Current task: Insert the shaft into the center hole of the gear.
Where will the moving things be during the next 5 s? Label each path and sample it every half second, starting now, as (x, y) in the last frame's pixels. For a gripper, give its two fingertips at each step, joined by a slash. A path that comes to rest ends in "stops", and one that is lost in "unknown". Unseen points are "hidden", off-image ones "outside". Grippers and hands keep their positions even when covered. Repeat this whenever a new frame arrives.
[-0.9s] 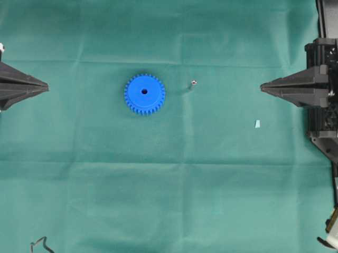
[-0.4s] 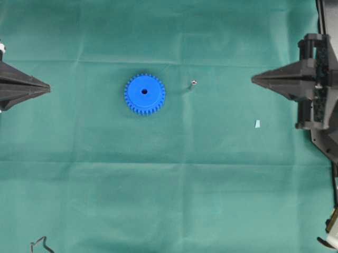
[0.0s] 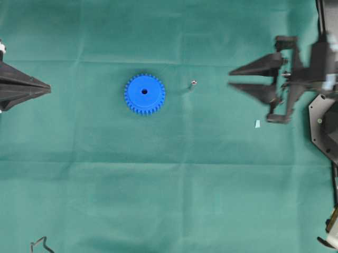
small metal shaft: (193, 84) (193, 84) (193, 84) (193, 84) (193, 84) (188, 79) (162, 80) (147, 85) stops
robot's right gripper: (230, 86)/(233, 68) (196, 91)/(204, 65) (188, 93)/(197, 69) (189, 88)/(194, 75) (190, 87)/(192, 82) (188, 81)/(190, 75) (161, 85)/(163, 79) (142, 89)/(143, 83) (141, 89)/(143, 83) (144, 88)/(146, 83) (143, 91)/(145, 86)

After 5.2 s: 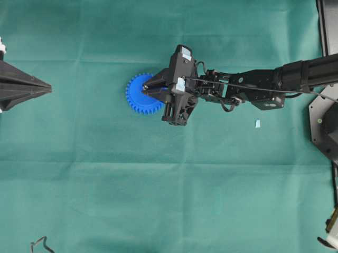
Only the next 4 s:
robot's right gripper: (143, 92)/(145, 85) (139, 100)/(147, 73) (141, 89)/(149, 59) (176, 86)/(183, 53) (228, 87)/(233, 52) (238, 90)/(243, 55) stops

